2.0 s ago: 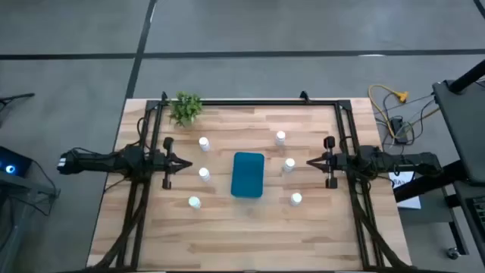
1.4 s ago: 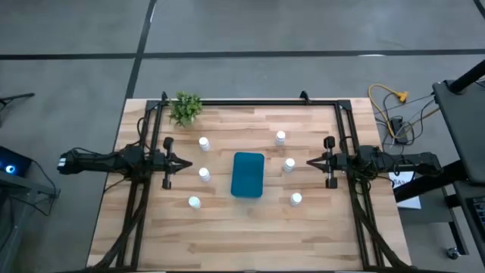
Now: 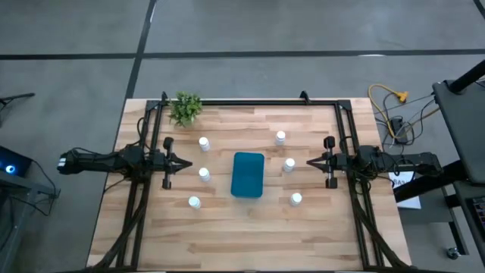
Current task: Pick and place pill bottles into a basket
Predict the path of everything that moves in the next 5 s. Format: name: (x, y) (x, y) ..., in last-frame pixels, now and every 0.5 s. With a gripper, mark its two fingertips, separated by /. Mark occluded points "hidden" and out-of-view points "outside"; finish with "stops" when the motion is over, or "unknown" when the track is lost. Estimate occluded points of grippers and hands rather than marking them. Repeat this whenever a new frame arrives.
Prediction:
robot's left gripper: (191, 165)/(191, 165) (191, 165)/(191, 165) (191, 165)/(191, 165) (191, 165)/(191, 165) (188, 159)/(188, 159) (157, 135)/(157, 135) (141, 123)/(141, 123) (125, 98)/(125, 98) (164, 99)/(164, 99) (201, 117)/(201, 117) (222, 132)/(222, 132)
robot's right gripper: (307, 162)/(307, 162) (307, 162)/(307, 162) (307, 162)/(307, 162) (308, 160)/(308, 160) (331, 131)/(331, 131) (343, 121)/(343, 121) (388, 108)/(388, 108) (423, 79)/(423, 79) (350, 84)/(350, 84) (317, 120)/(317, 120) (309, 158)/(309, 158)

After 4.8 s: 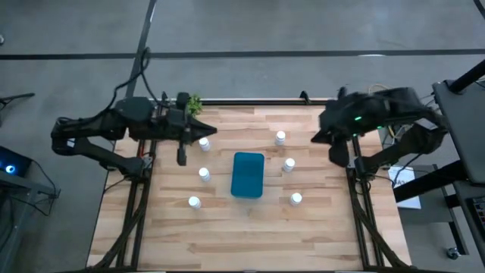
robot's left gripper: (217, 129)/(217, 129) (221, 132)/(221, 132) (223, 132)/(223, 132) (223, 133)/(223, 133) (225, 134)/(225, 134) stops
robot's right gripper: (312, 142)/(312, 142) (308, 172)/(308, 172) (301, 184)/(300, 180) (302, 193)/(299, 179) (301, 205)/(297, 190) (297, 206)/(294, 192) (296, 204)/(293, 191) (295, 203)/(291, 190) (297, 209)/(294, 199) (294, 208)/(292, 201) (288, 198)/(286, 190)

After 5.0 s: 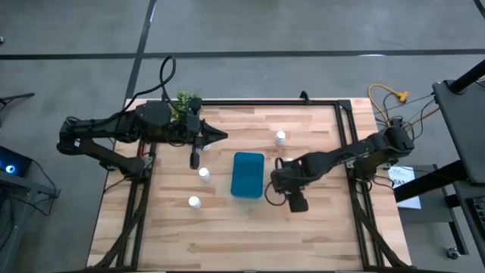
robot's right gripper: (288, 198)/(286, 190) (278, 176)/(277, 169) (261, 168)/(261, 160) (253, 169)/(252, 161) (253, 163)/(252, 156) (256, 164)/(255, 157) (259, 167)/(257, 160) stops

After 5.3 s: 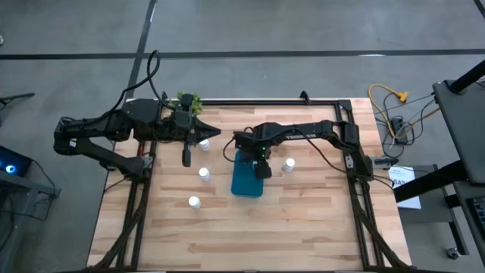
robot's right gripper: (258, 168)/(256, 160) (255, 165)/(253, 156) (259, 161)/(259, 149) (265, 157)/(267, 145) (275, 163)/(277, 152) (287, 165)/(287, 154) (287, 168)/(287, 157) (286, 168)/(286, 157) (287, 168)/(287, 158) (287, 170)/(287, 160) (287, 169)/(287, 163)

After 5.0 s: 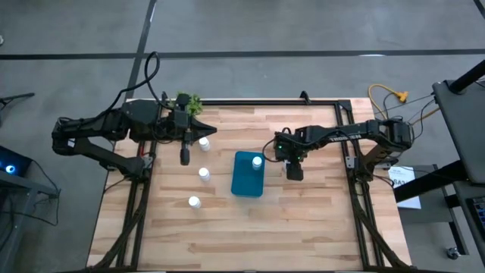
robot's right gripper: (287, 169)/(287, 163) (280, 162)/(280, 156) (266, 151)/(266, 144) (258, 163)/(258, 156) (254, 168)/(253, 161) (250, 174)/(250, 167) (249, 179)/(248, 172) (249, 178)/(249, 171) (253, 177)/(253, 170) stops

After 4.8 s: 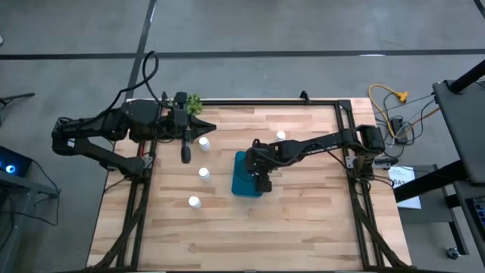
robot's left gripper: (215, 126)/(215, 126) (215, 126)/(215, 126) (214, 125)/(214, 125) (210, 120)/(210, 120) (208, 120)/(208, 120) (206, 121)/(206, 121) (184, 120)/(184, 120) (148, 117)/(148, 117) (134, 120)/(134, 120) (139, 128)/(139, 128) (152, 133)/(152, 133)
robot's right gripper: (253, 177)/(252, 168) (250, 175)/(249, 166) (250, 159)/(251, 150) (253, 141)/(255, 131) (259, 124)/(263, 115) (276, 121)/(280, 114) (272, 118)/(276, 111) (268, 115)/(273, 107) (268, 116)/(273, 109) (269, 123)/(273, 115) (273, 132)/(275, 124)

